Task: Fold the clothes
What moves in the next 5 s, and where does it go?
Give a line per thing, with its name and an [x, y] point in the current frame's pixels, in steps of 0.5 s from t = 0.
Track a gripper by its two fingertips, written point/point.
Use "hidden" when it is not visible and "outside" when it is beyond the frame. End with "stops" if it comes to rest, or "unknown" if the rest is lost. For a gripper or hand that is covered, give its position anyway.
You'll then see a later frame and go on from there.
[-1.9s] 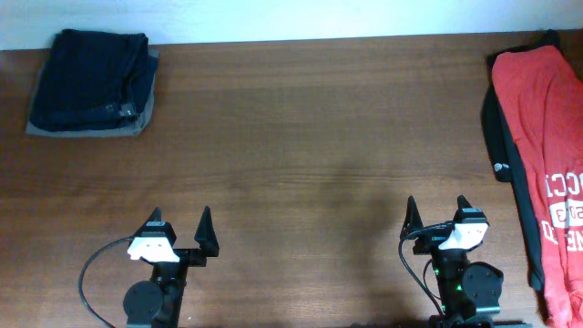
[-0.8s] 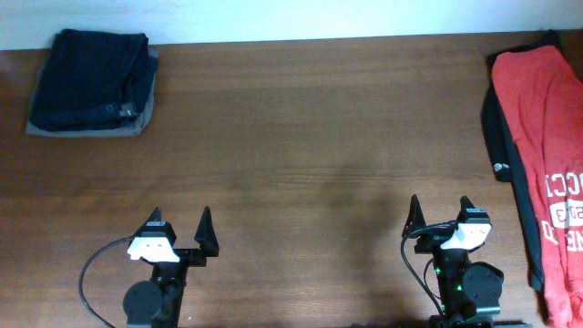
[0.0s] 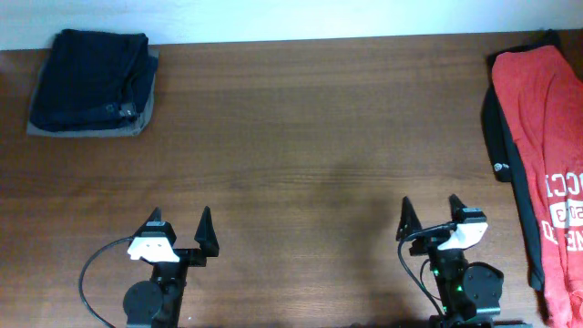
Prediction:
robot's right gripper: [406, 199]/[450, 196] [421, 192]/[471, 187] [546, 219]/outside [550, 192]/outside [581, 234]/outside outside outside [581, 264]/outside [575, 265]/outside [571, 279]/[575, 291] [580, 269]/[580, 270]

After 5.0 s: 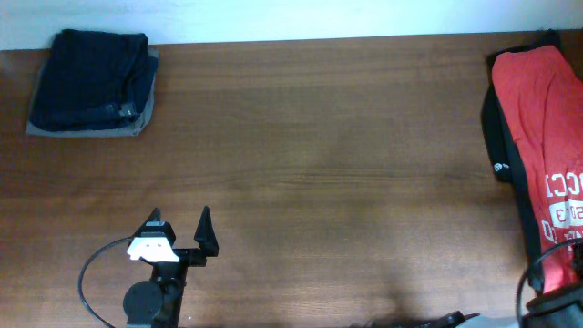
red T-shirt with white lettering: [552, 159] [544, 144] [448, 121] [351, 132] [317, 146] [317, 146] [317, 146] [317, 146] [317, 146] [317, 144] [313, 135]
robot's right gripper: [580, 269]/[580, 270] [540, 143]/[541, 143] [334, 112]/[334, 112] [240, 157]/[241, 157] [269, 131]/[302, 129] [360, 151]/[400, 151] [342, 192]/[374, 184] [341, 204]/[368, 199] [346, 206]/[360, 204] [351, 195]/[352, 195] [325, 138]/[325, 138]

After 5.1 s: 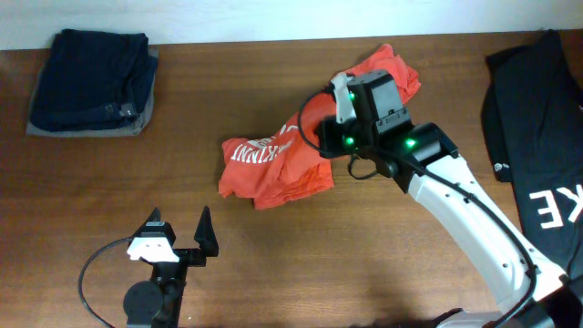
robot's left gripper: [157, 211]/[202, 208] [157, 211]/[202, 208] [157, 211]/[202, 208] [157, 211]/[202, 208] [155, 211]/[202, 208] [158, 204]/[205, 205] [195, 167]/[239, 189] [260, 163]/[290, 183] [255, 191]/[281, 185] [243, 206]/[276, 191] [250, 201]/[278, 188]
robot's right gripper: [314, 126]/[315, 126] [276, 44]/[276, 44] [231, 91]/[261, 87] [365, 62]/[411, 68] [407, 84]/[448, 97] [403, 92]/[443, 104] [399, 88]/[438, 101] [398, 88]/[438, 101] [398, 87]/[438, 100] [398, 88]/[438, 101] [398, 93]/[438, 106]

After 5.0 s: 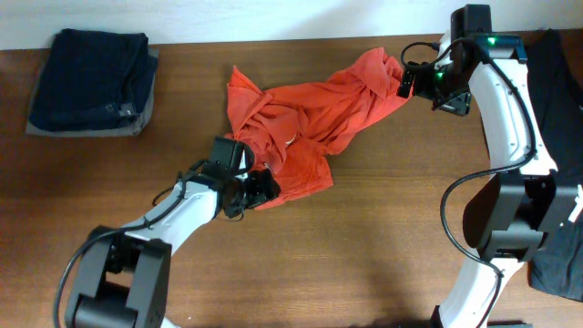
red T-shirt with white lettering: [307, 126] [307, 126] [305, 126] [299, 124] [293, 130] [288, 137] [286, 141] stops
robot's left gripper: [250, 201]/[278, 188] [259, 203]/[265, 200] [251, 201]/[251, 201] [211, 193]/[211, 193] [204, 205]/[204, 205] [198, 221]/[198, 221] [193, 228]/[193, 228] stops
robot's right gripper: [398, 93]/[438, 106] [398, 95]/[437, 108] [396, 95]/[435, 109] [383, 91]/[419, 109] [336, 95]/[370, 111] [336, 99]/[365, 116] [338, 102]/[357, 114] [340, 97]/[363, 112] [341, 95]/[359, 107] [336, 102]/[352, 113] [338, 104]/[353, 115]

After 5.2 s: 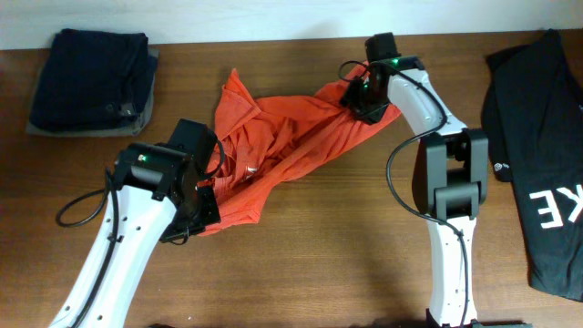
red T-shirt with white lettering: [284, 144] [287, 144] [288, 143] [287, 143] [286, 144] [285, 141] [283, 137] [281, 144] [278, 158] stops
robot's left gripper: [193, 228]/[193, 228] [193, 228]/[193, 228] [194, 225]/[194, 225] [194, 225]/[194, 225] [194, 225]/[194, 225] [173, 199]/[173, 199] [144, 200]/[144, 200] [150, 201]/[150, 201] [158, 201]/[158, 201] [160, 200]/[160, 200] [161, 197]/[161, 197]
robot's right gripper: [342, 106]/[357, 117] [349, 110]/[358, 117] [358, 98]/[358, 98] [348, 109]/[359, 115] [347, 116]/[349, 117] [371, 88]/[371, 88] [410, 63]/[410, 63] [396, 59]/[409, 67] [384, 59]/[405, 70] [358, 108]/[397, 117] [341, 140]/[373, 137]

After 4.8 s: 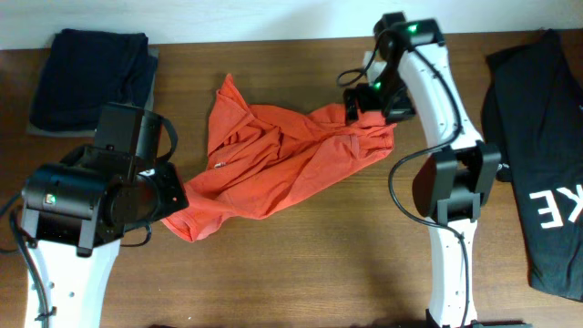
red T-shirt with white lettering: [278, 159] [278, 159] [278, 159] [297, 151] [317, 143] [333, 145] [327, 167] [302, 134] [327, 181] [317, 149] [308, 100]
robot's left gripper: [161, 197]/[161, 197] [161, 197]/[161, 197] [161, 197]/[161, 197] [165, 165]/[165, 165] [144, 120]/[144, 120] [111, 102]/[111, 102] [124, 55]/[124, 55] [73, 97]/[73, 97] [60, 99]/[60, 99] [163, 3]/[163, 3] outside
robot's right gripper: [345, 125]/[384, 124] [337, 144]/[361, 141] [340, 146]/[345, 146] [363, 108]/[363, 108] [437, 38]/[437, 38] [519, 51]/[519, 51] [500, 24]/[500, 24] [535, 49]/[536, 49] [553, 59]/[554, 59] outside outside

